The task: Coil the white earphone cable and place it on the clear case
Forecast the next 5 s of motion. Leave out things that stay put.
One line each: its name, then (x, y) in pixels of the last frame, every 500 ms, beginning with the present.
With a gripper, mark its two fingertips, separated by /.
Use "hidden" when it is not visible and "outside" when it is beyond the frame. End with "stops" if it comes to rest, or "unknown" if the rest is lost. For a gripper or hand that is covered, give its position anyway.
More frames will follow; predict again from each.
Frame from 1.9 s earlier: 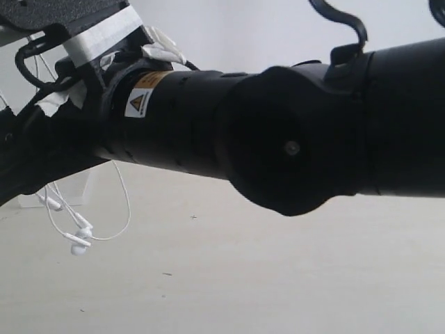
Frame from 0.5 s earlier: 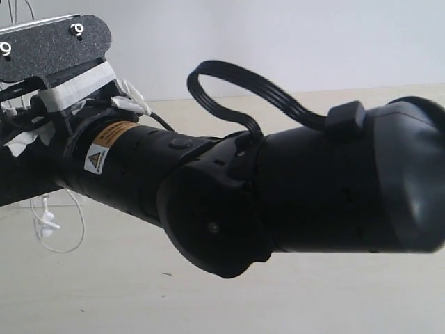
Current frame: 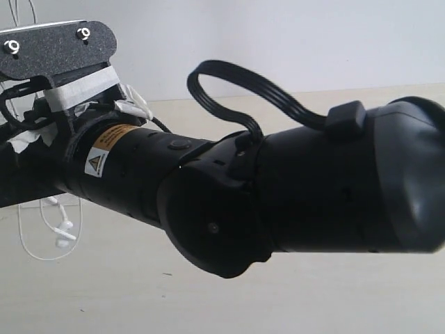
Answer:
white earphone cable: (36, 143) (40, 145) (44, 148) (44, 146) (41, 139) (38, 132) (36, 134) (30, 151) (39, 165) (48, 179) (56, 170)
robot's right gripper: outside/(23, 120) outside/(31, 134) outside/(36, 121) outside/(49, 99) outside/(41, 94) outside/(31, 103) outside/(15, 104) outside outside outside/(1, 133) outside

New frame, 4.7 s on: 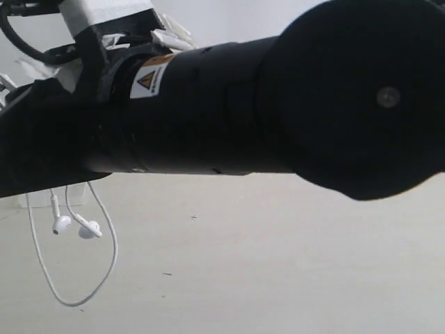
white earphone cable: (51, 184) (59, 160) (67, 136) (75, 111) (84, 108) (93, 104) (103, 102) (115, 108) (133, 113) (160, 127) (130, 138)
robot's left gripper: outside outside outside outside/(1, 87) (12, 125)/(12, 130) (16, 132)/(9, 135) (1, 106)/outside (0, 104)/outside (1, 106)/outside outside outside
robot's right gripper: outside outside outside (1, 14)/(4, 14) outside outside (44, 15)/(47, 15) (100, 38)/(103, 38) (124, 52)/(126, 51) (168, 67)/(170, 66) (112, 107)/(113, 106)

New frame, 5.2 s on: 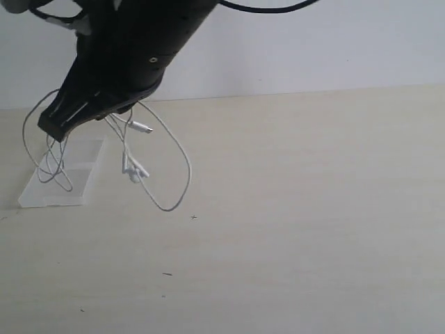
white earphone cable: (108, 143) (94, 145) (57, 108) (55, 91) (49, 89) (47, 115) (53, 140) (60, 150) (51, 147) (50, 149) (50, 152)
robot's right gripper: (88, 110)/(89, 109) (78, 118)/(78, 117) (20, 68)/(21, 67) outside (34, 57)/(36, 58) (29, 91)/(30, 92) (25, 101)/(26, 101) (61, 131)/(62, 131) (35, 109)/(36, 109) (36, 125)/(37, 125) (38, 128)/(39, 128)

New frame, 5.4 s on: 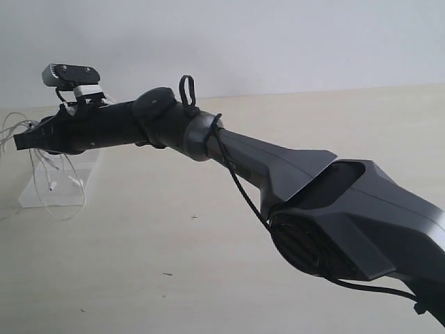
white earphone cable: (45, 161) (49, 155) (61, 131) (88, 93) (84, 65) (80, 38) (78, 33) (79, 62) (77, 98) (72, 137) (77, 137)
clear plastic case: (64, 173) (64, 173) (64, 173) (66, 173) (74, 172) (81, 172) (90, 172) (99, 174) (106, 175) stops
robot's left gripper: outside outside outside outside (34, 164)/(35, 164) (56, 162)/(56, 162) (84, 163)/(85, 163) (59, 152)/(59, 152) outside outside outside
robot's right gripper: (23, 137)/(24, 137) (29, 138)/(30, 137) (43, 94)/(44, 94) (71, 44)/(72, 44) (59, 0)/(60, 0) outside outside outside (61, 66)/(62, 66) (60, 109)/(61, 109) (63, 92)/(64, 92)

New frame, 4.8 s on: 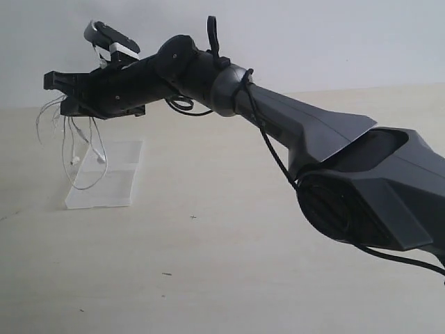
white earphone cable: (75, 139) (81, 134) (93, 141) (96, 163) (103, 163) (106, 166) (104, 174) (95, 181) (93, 181) (98, 180) (101, 179)
robot's right gripper: (61, 107)/(62, 107) (71, 98)/(72, 99) (96, 111)/(97, 111) (91, 133)/(92, 134) (96, 131)/(97, 132) (101, 131)/(102, 131) (99, 138)/(105, 141) (89, 132)/(113, 143) (89, 131)/(116, 143) (94, 113)/(134, 124) (157, 68)/(158, 68)

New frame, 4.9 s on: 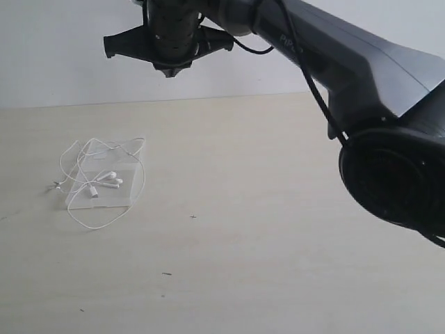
robot's left gripper: outside outside outside (10, 192)/(9, 192) (28, 210)/(28, 210) (17, 189)/(18, 189) (15, 190)/(15, 190) (30, 217)/(31, 217) (32, 219)/(32, 219) outside outside
robot's right gripper: (167, 71)/(167, 71) (55, 39)/(55, 39) outside outside outside outside outside outside outside stops

